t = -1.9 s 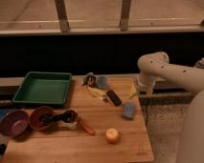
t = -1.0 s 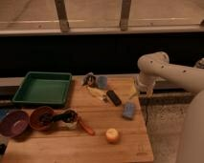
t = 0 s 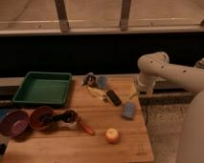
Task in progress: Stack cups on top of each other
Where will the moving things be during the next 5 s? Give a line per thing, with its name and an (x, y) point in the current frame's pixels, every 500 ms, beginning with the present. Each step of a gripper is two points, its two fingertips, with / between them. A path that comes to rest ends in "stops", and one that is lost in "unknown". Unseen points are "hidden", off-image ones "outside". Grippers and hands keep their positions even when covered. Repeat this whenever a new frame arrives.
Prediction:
robot's right gripper: (129, 99)/(146, 96) (129, 96)/(145, 94) (116, 86)/(132, 81) (109, 78)/(124, 73) (108, 80)/(123, 74) (95, 80)/(109, 73) (86, 83)/(98, 75) (77, 86)/(88, 78) (76, 86)/(87, 79) (73, 89)/(83, 80) (78, 87)/(87, 78)

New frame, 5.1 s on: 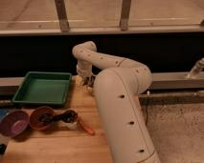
small shiny metal cup: (91, 81) (91, 81) (91, 81) (91, 81) (91, 82) (91, 82) (93, 79) (98, 71) (106, 69) (104, 70) (102, 74)
robot's right gripper: (78, 87)/(88, 78) (79, 87)/(88, 79) (80, 88)/(90, 80) (81, 89)/(91, 82) (85, 88)/(89, 85) (86, 86)/(87, 85) (88, 80)/(88, 80) (94, 73)/(94, 73) (101, 71)/(102, 70) (99, 72)/(100, 72) (97, 76)/(98, 75)

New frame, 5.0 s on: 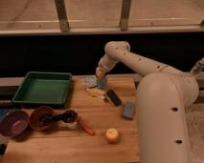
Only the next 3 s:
small shiny metal cup: (102, 74) (103, 78) (103, 78) (103, 79) (103, 80) stops
robot's right gripper: (97, 76)/(98, 75) (98, 79)/(98, 79) (96, 81)/(100, 80) (92, 82)/(103, 77) (91, 82)/(105, 75) (91, 79)/(105, 71) (91, 69)/(105, 62)

